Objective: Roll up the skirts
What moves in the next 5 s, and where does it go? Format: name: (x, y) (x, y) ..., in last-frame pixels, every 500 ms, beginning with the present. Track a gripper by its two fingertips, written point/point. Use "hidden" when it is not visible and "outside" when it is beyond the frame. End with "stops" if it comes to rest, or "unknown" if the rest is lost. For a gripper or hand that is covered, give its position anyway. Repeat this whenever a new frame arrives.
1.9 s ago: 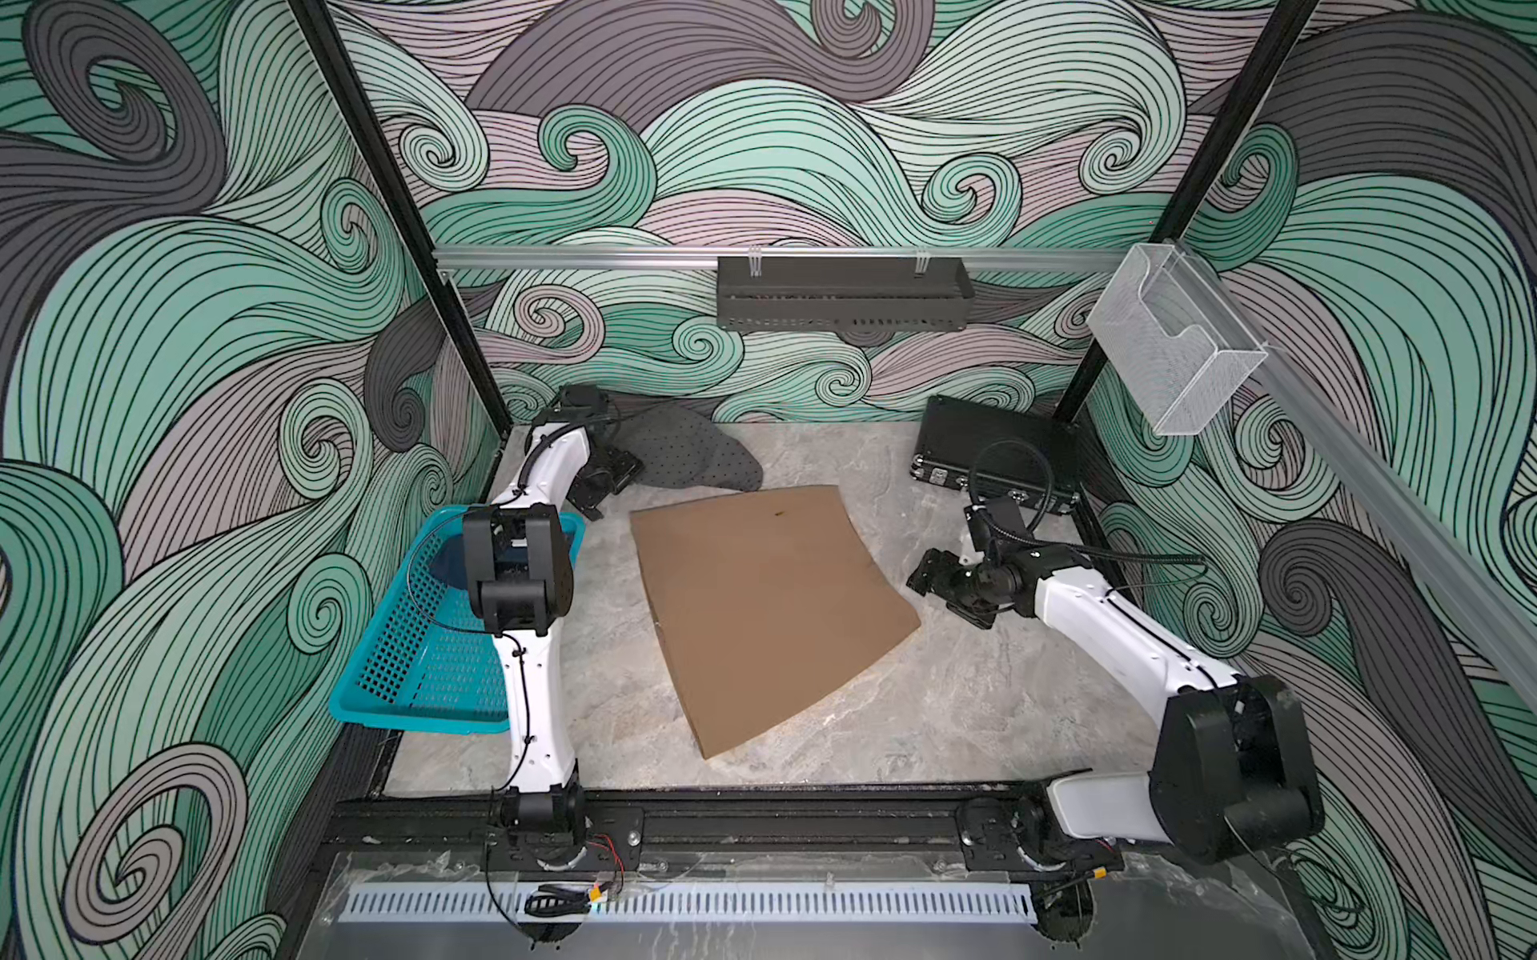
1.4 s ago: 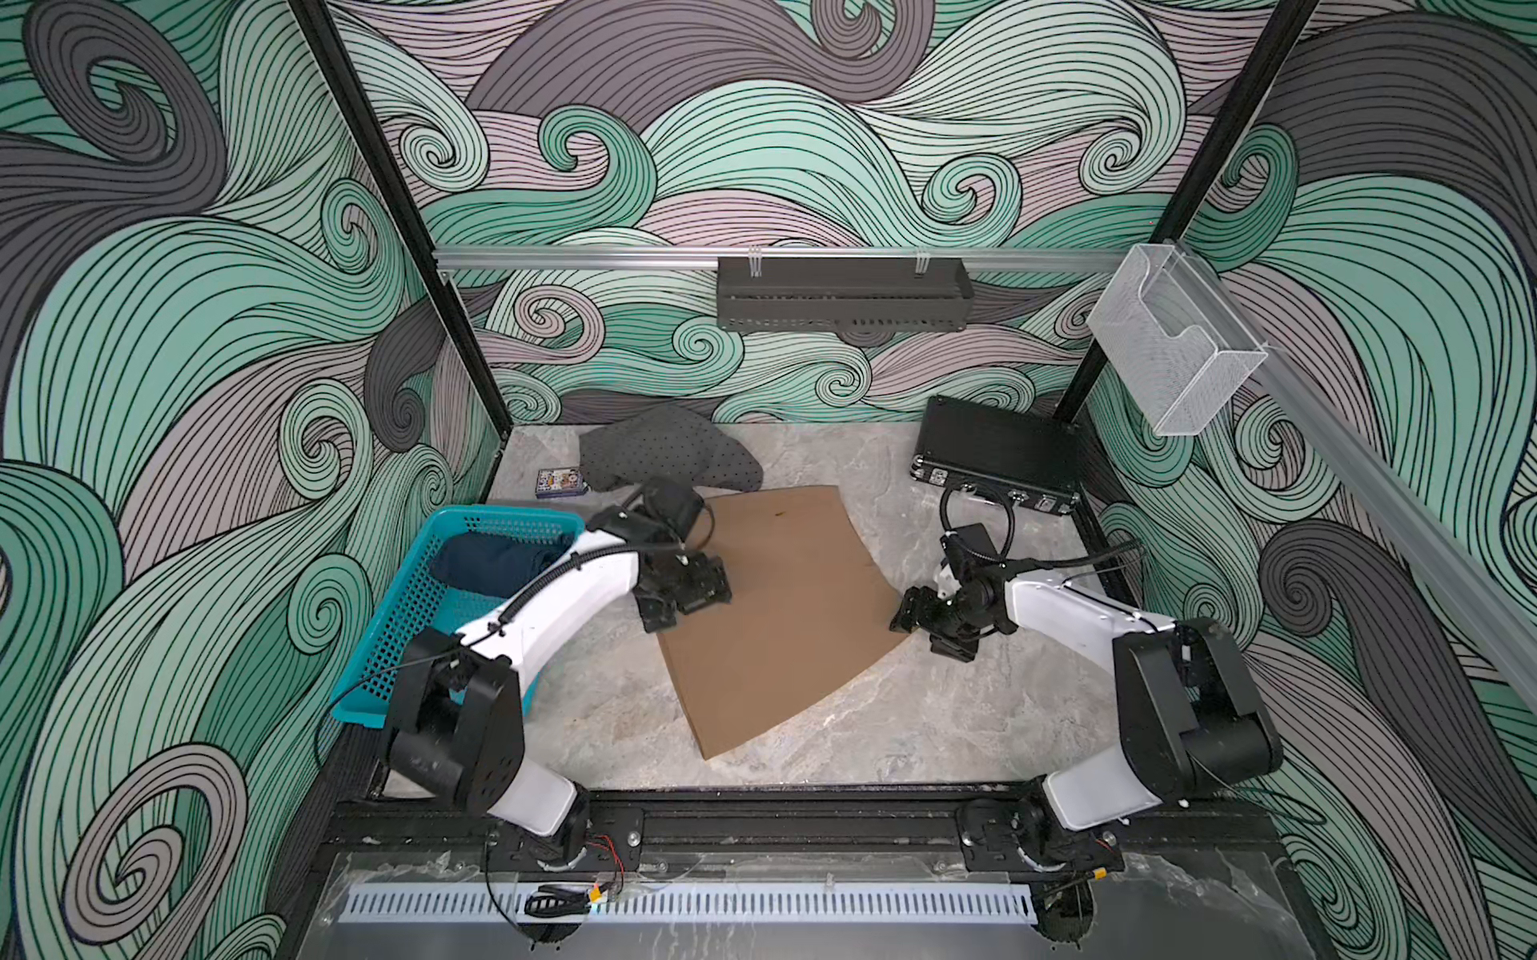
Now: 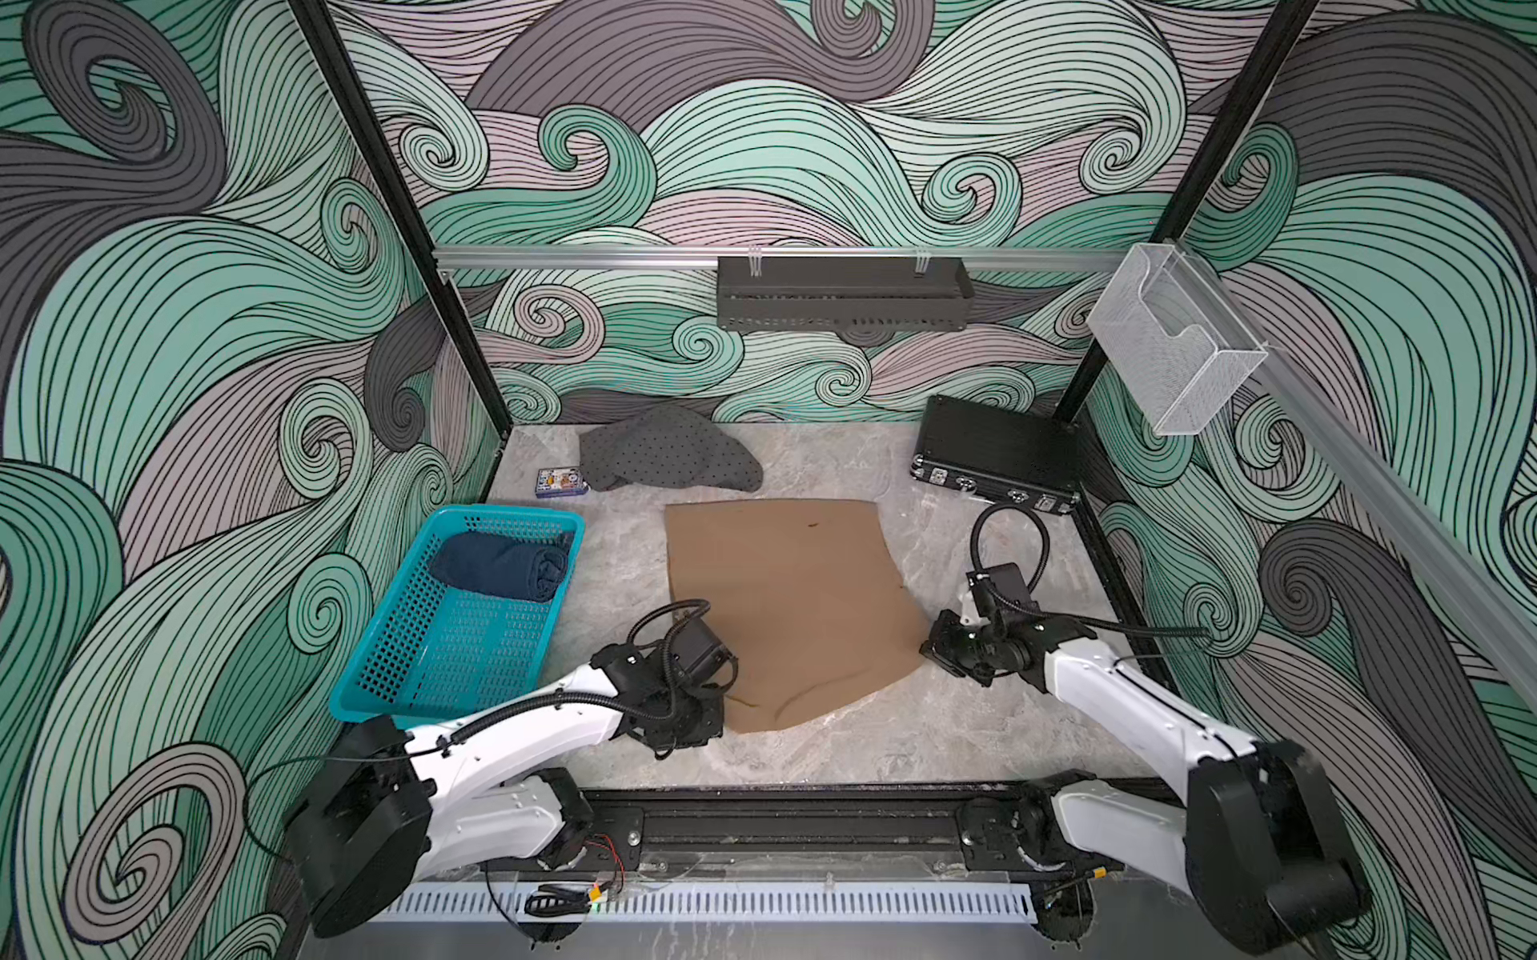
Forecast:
brown skirt: (790, 607) (809, 643) (802, 616) (785, 583) (783, 581) (783, 581) (783, 581) (783, 581) (783, 581) (785, 567) (785, 563)
robot's left gripper: (710, 733)/(712, 733) (706, 727)/(707, 727) (694, 596)/(695, 595) (691, 512)/(697, 506) (661, 517)/(691, 492) (670, 535)/(696, 517) (681, 535)/(699, 522) (678, 547)/(701, 532) (691, 539)/(692, 539) (713, 482)/(713, 481) (727, 479)/(728, 479)
robot's right gripper: (922, 650)/(923, 651) (934, 700)/(935, 701) (928, 605)/(931, 607) (887, 548)/(902, 557) (876, 553)/(910, 568) (880, 569)/(904, 577) (884, 572)/(895, 576) (884, 572)/(891, 575) (885, 573)/(886, 573) (895, 573)/(897, 574) (903, 557)/(906, 559)

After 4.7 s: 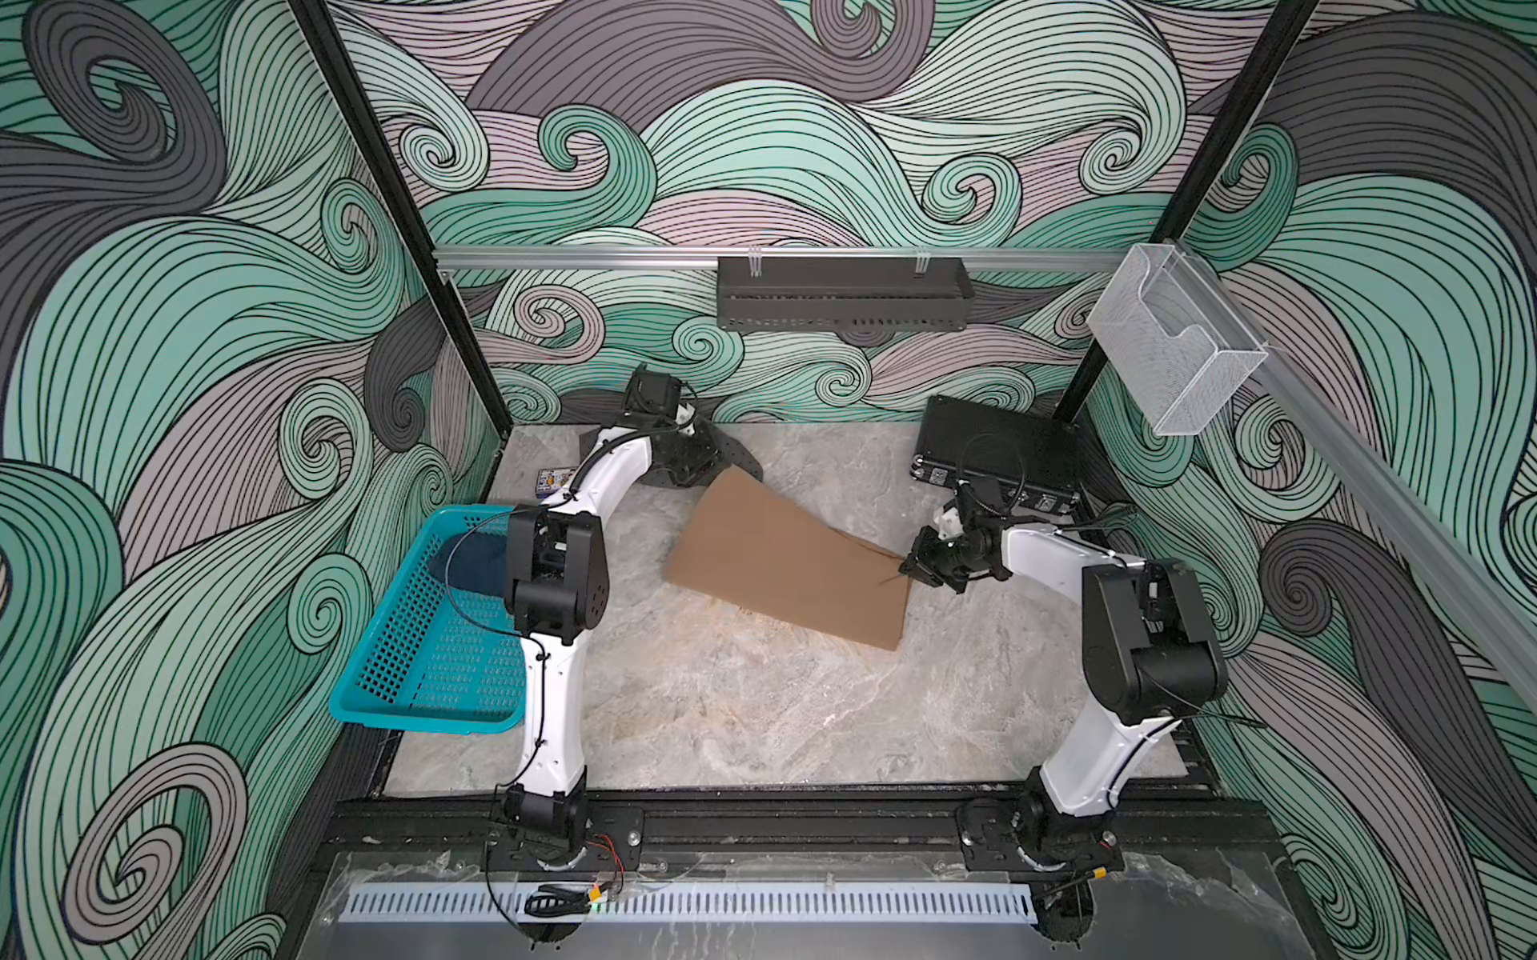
robot's left gripper: (727, 464)/(728, 463) (718, 491)/(719, 490) (694, 503)/(695, 502) (654, 507)/(682, 485) (729, 545)/(752, 535) (693, 607)/(719, 595) (647, 638)/(672, 615) (685, 527)/(709, 509) (705, 547)/(730, 533) (675, 548)/(706, 527) (684, 567)/(723, 543)
robot's right gripper: (903, 568)/(904, 569) (901, 562)/(905, 566) (897, 550)/(904, 556) (890, 543)/(917, 564) (884, 590)/(909, 606) (851, 600)/(862, 605) (855, 602)/(869, 609) (868, 584)/(894, 599) (897, 612)/(931, 640) (880, 603)/(903, 626) (870, 607)/(879, 615)

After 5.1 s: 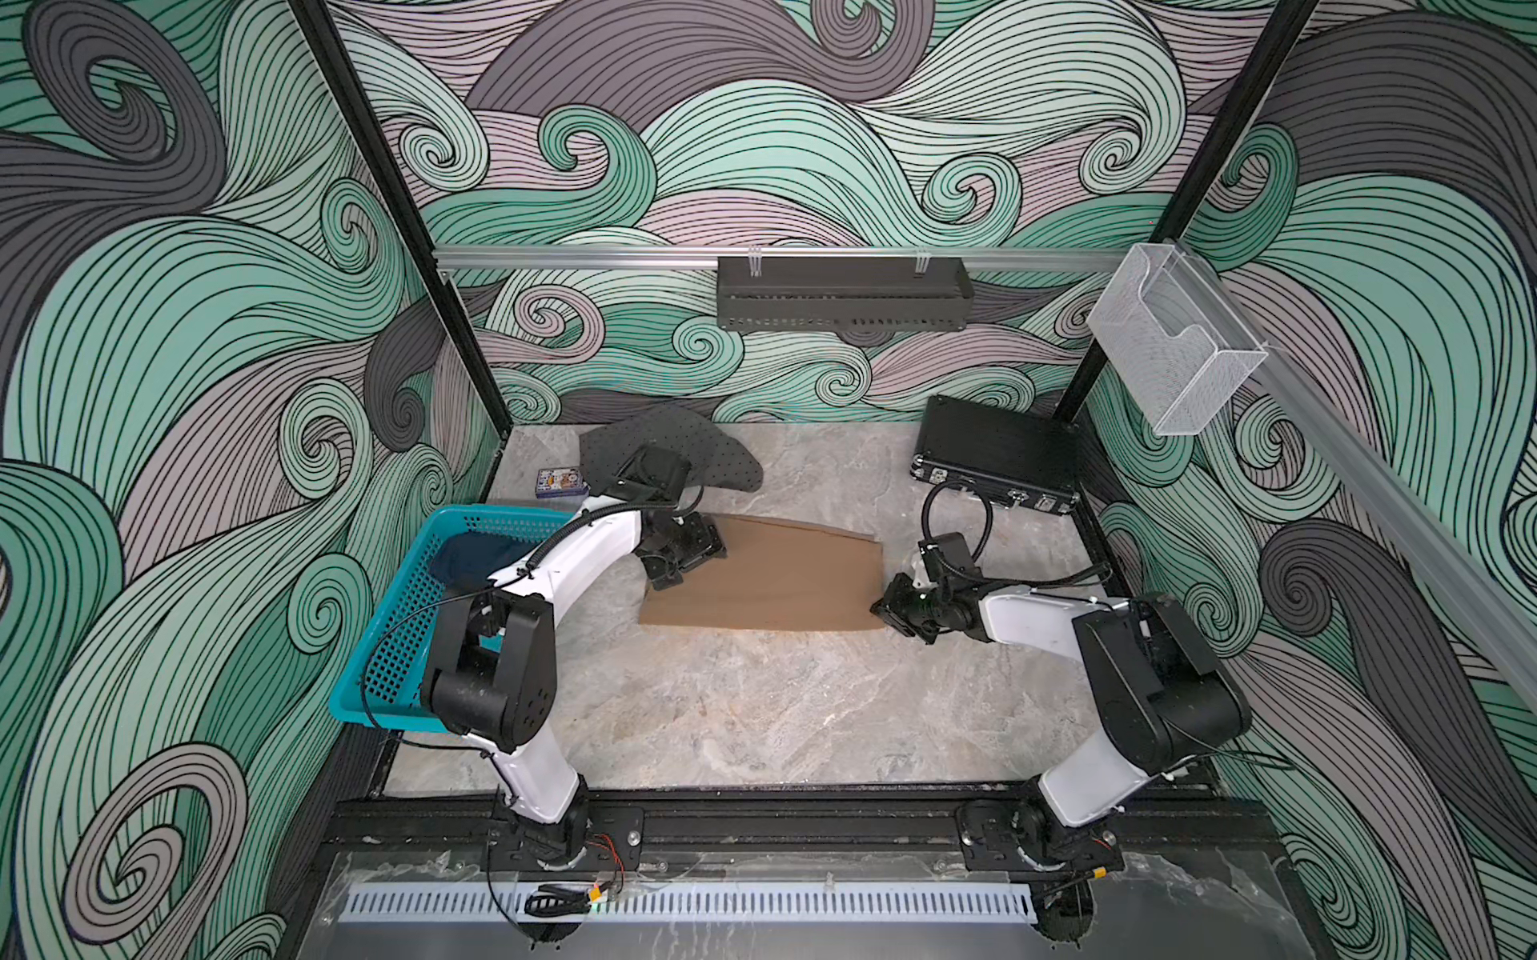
robot's left gripper: (683, 578)/(722, 555) (691, 598)/(729, 573) (696, 613)/(732, 586) (692, 618)/(726, 589) (698, 599)/(734, 573) (659, 591)/(696, 568) (653, 608)/(690, 586) (650, 627)/(686, 598) (713, 550)/(745, 518) (744, 565)/(773, 532) (766, 565)/(791, 529)
robot's right gripper: (873, 609)/(878, 613) (906, 603)/(910, 604) (870, 612)/(873, 610) (867, 619)/(870, 617) (880, 617)/(908, 617) (869, 593)/(897, 622) (864, 601)/(866, 603) (877, 593)/(879, 594) (895, 596)/(898, 595) (851, 619)/(853, 617) (840, 615)/(842, 614)

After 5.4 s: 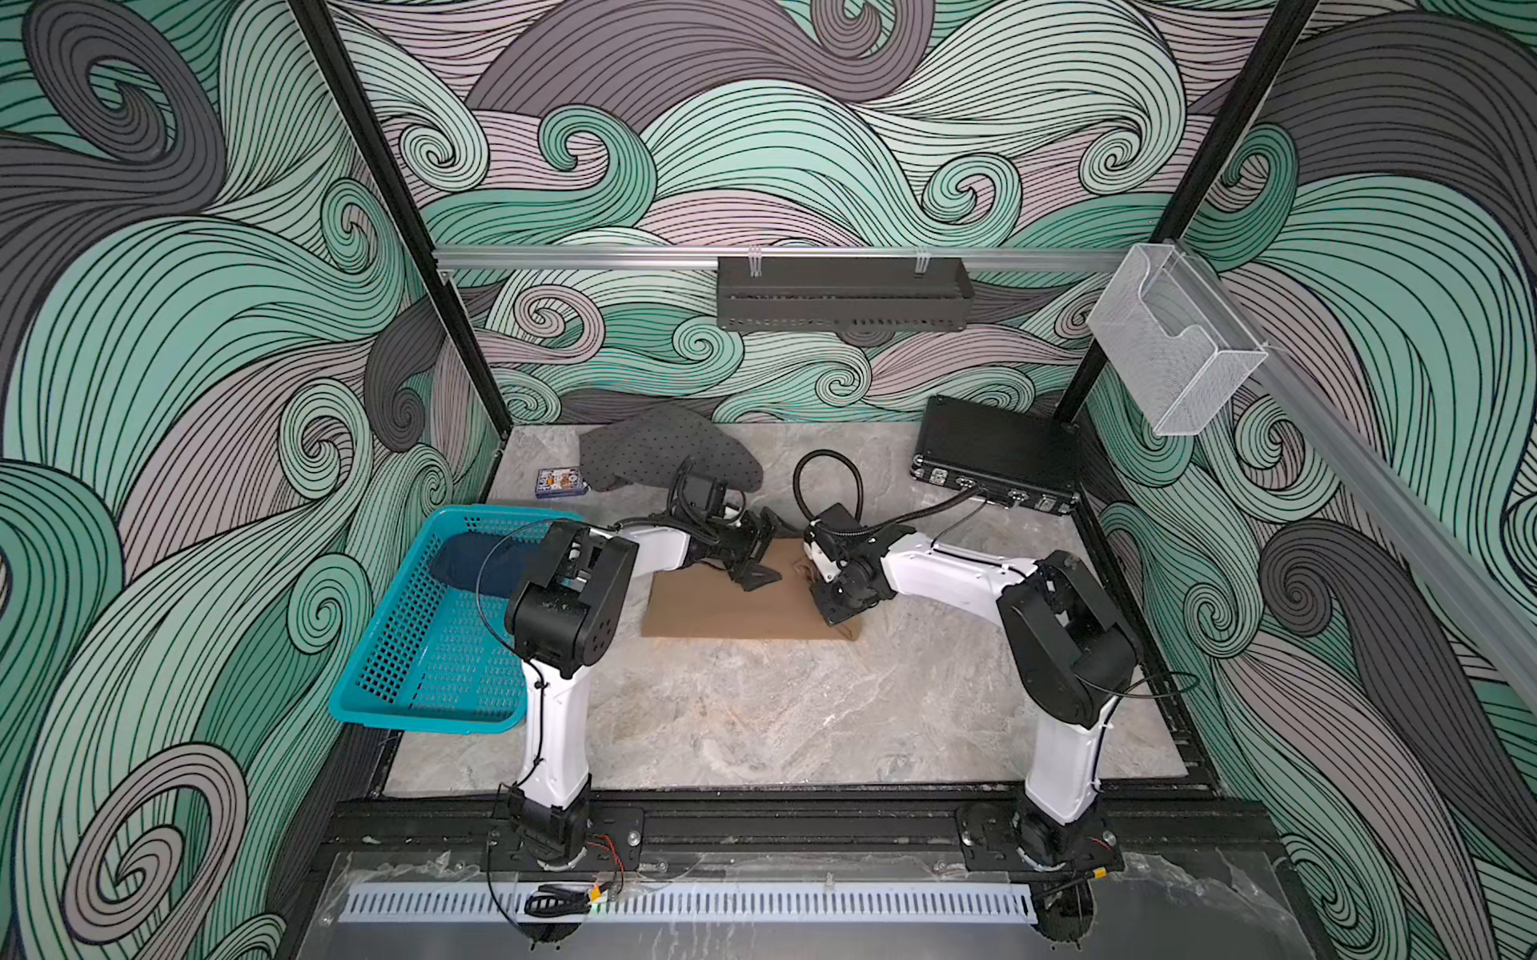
brown skirt: (749, 590) (745, 590) (745, 589) (748, 584) (754, 576) (754, 576) (754, 576) (758, 562) (760, 558) (763, 560) (769, 566)
robot's left gripper: (783, 575)/(804, 537) (796, 578)/(816, 547) (813, 573)/(814, 572) (803, 565)/(804, 564) (801, 563)/(802, 562) (801, 562)/(802, 561) (802, 559)/(802, 558) (808, 537)/(809, 536) (808, 537)/(810, 536) (805, 531)/(812, 525) (809, 520)/(826, 504)
robot's right gripper: (831, 608)/(833, 608) (827, 609)/(829, 608) (824, 609)/(831, 606) (825, 600)/(842, 595) (849, 580)/(882, 591) (853, 587)/(871, 618) (840, 587)/(848, 601) (837, 573)/(851, 594) (835, 566)/(852, 584) (840, 569)/(842, 571) (855, 581)/(858, 583)

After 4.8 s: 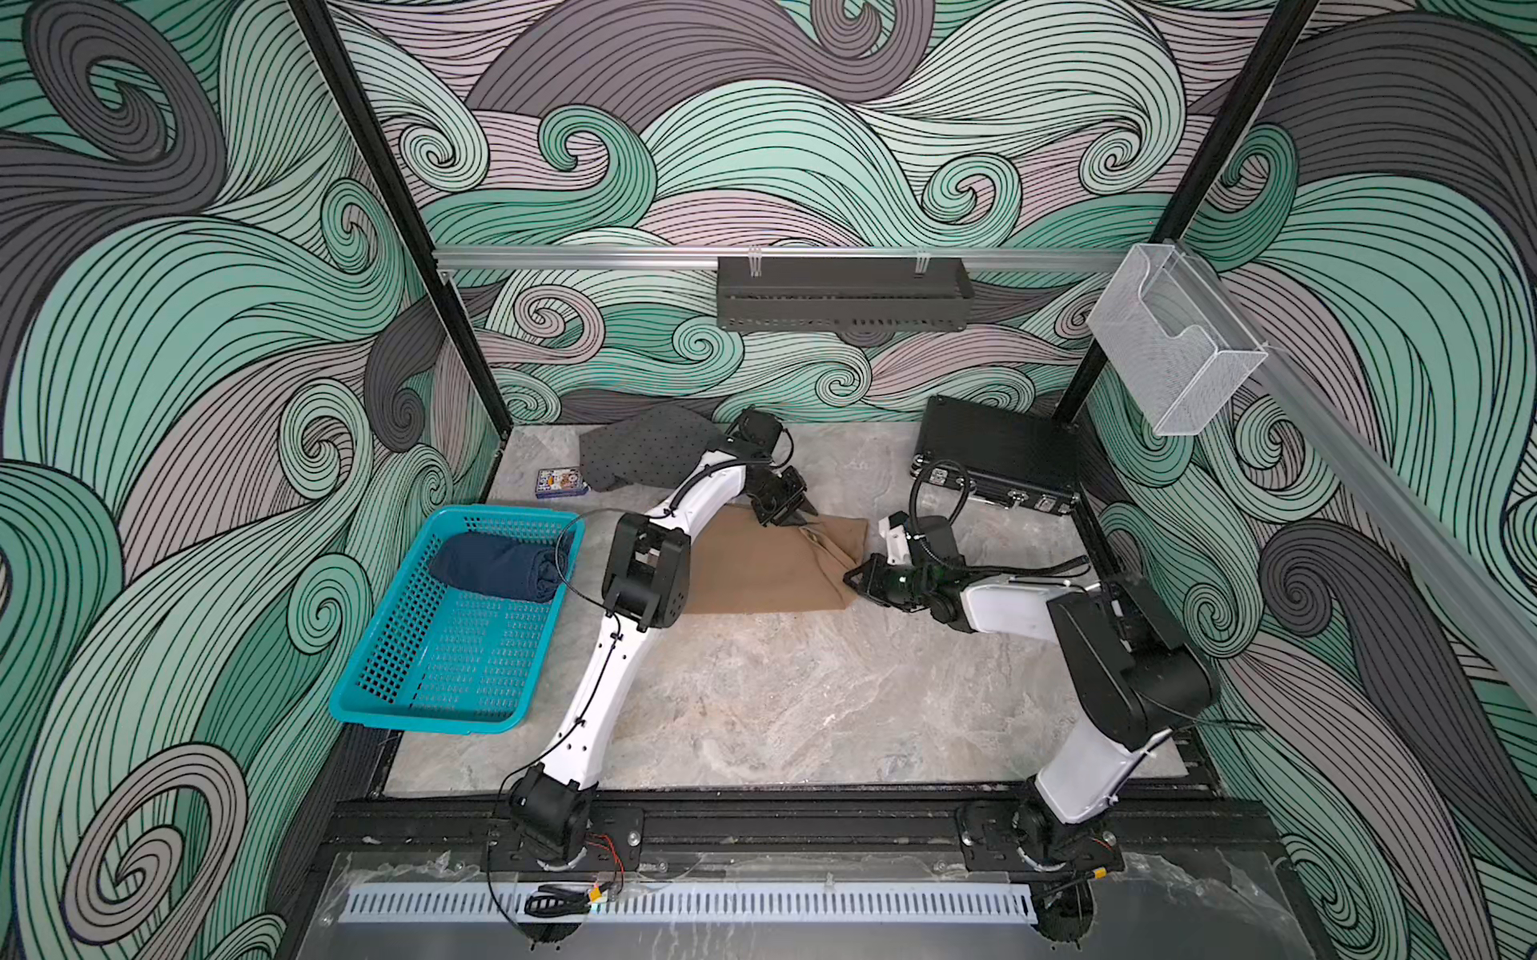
robot's left gripper: (808, 521)/(817, 512) (783, 536)/(807, 513) (740, 575)/(763, 546) (759, 561)/(780, 526) (786, 548)/(808, 515) (782, 571)/(802, 547) (798, 554)/(799, 553) (781, 567)/(809, 543) (794, 585)/(821, 561) (822, 554)/(824, 552) (812, 562)/(813, 561)
robot's right gripper: (847, 578)/(849, 579) (881, 583)/(886, 585) (836, 586)/(840, 585) (803, 618)/(809, 612) (811, 608)/(820, 602) (806, 607)/(816, 602) (804, 599)/(817, 596) (818, 588)/(826, 588) (817, 590)/(823, 590) (819, 595)/(855, 601) (852, 580)/(875, 624)

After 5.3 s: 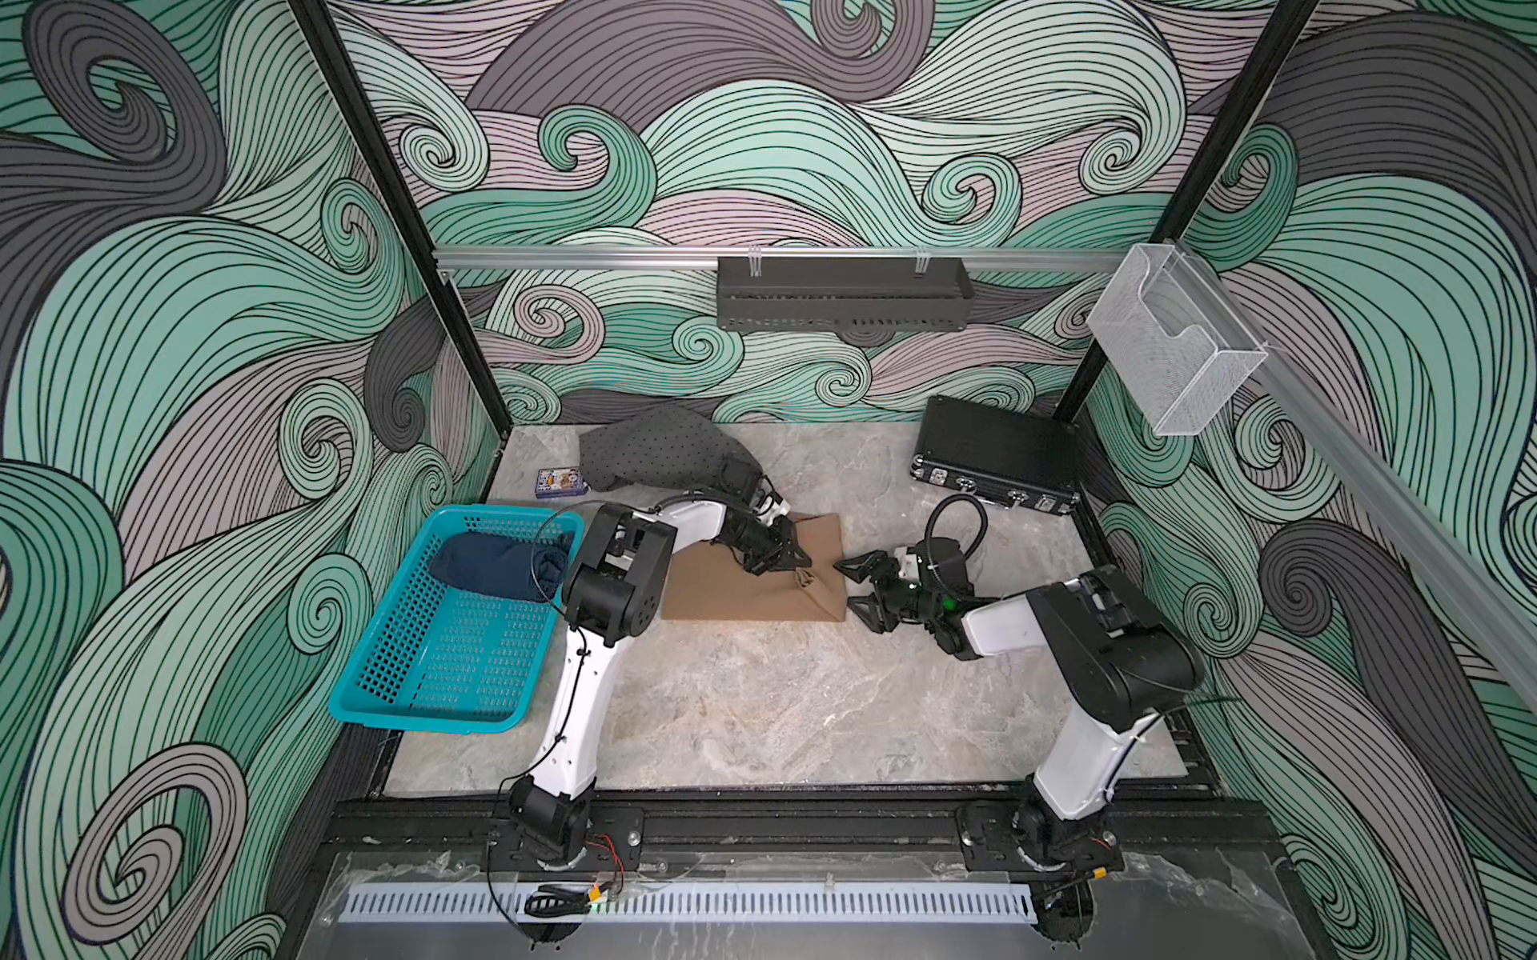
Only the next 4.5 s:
brown skirt: (754, 569) (749, 566) (776, 576) (803, 589) (816, 600) (811, 604) (830, 603) (840, 593) (817, 569) (804, 559)
robot's left gripper: (806, 565)/(808, 564) (798, 566)/(802, 563) (740, 556)/(765, 539) (739, 580)/(762, 557) (743, 633)/(766, 605) (717, 648)/(748, 613) (751, 637)/(764, 623) (758, 563)/(786, 539) (746, 625)/(781, 595) (766, 654)/(799, 618)
robot's right gripper: (836, 566)/(846, 600) (817, 587)/(817, 588) (841, 590)/(843, 590) (854, 591)/(856, 590) (885, 633)/(887, 633) (867, 654)/(869, 655) (857, 665)/(858, 667) (848, 670)/(848, 672) (824, 646)/(825, 650) (815, 635)/(816, 639)

